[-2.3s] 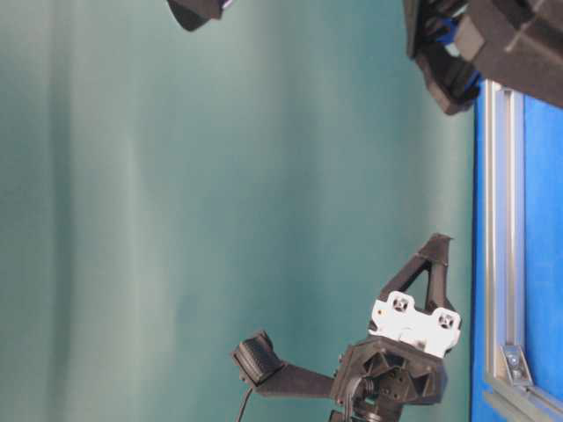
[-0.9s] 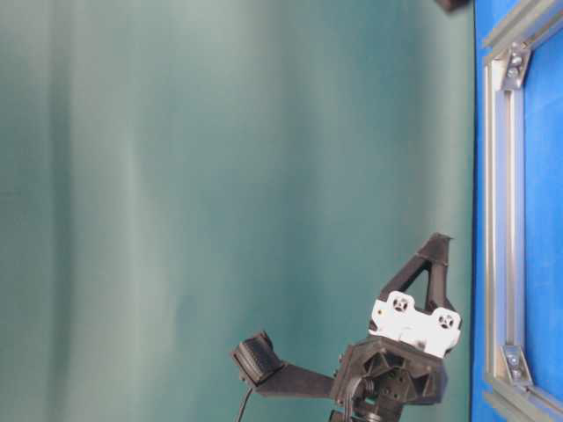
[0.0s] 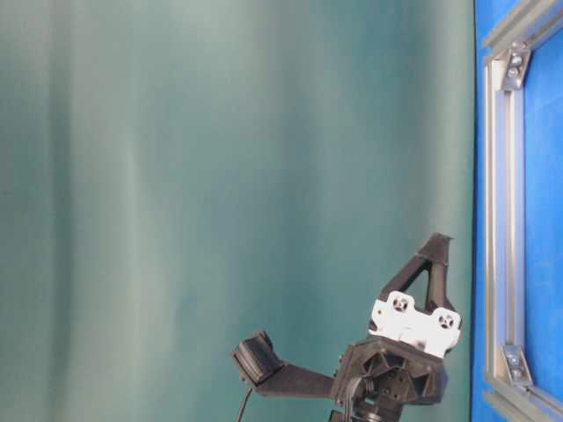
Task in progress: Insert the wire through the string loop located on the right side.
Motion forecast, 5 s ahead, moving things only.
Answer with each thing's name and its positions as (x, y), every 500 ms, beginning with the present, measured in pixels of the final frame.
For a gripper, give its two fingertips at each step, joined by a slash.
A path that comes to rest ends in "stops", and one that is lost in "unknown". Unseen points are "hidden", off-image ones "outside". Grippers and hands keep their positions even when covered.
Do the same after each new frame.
left gripper: (444, 236)/(442, 236) (444, 235)/(442, 235) (445, 235)/(443, 235) (445, 235)/(443, 235) (444, 234)/(442, 234) (444, 233)/(442, 233) (444, 233)/(442, 233) (444, 233)/(442, 233) (444, 232)/(442, 232) (460, 226)/(458, 226) (490, 216)/(486, 216)

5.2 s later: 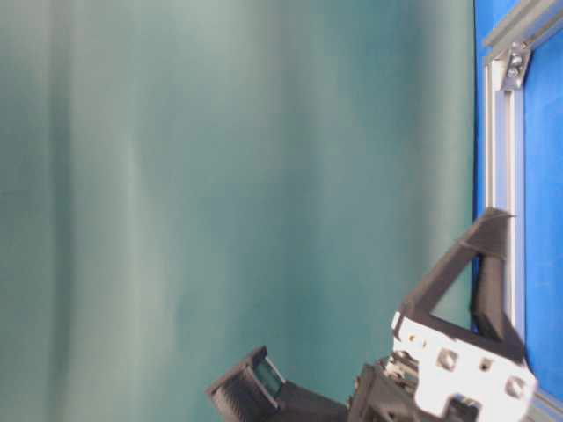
left gripper: (502, 212)/(499, 212) (546, 211)/(541, 210) (519, 82)/(515, 82) (527, 2)/(523, 2) outside outside outside outside outside outside outside

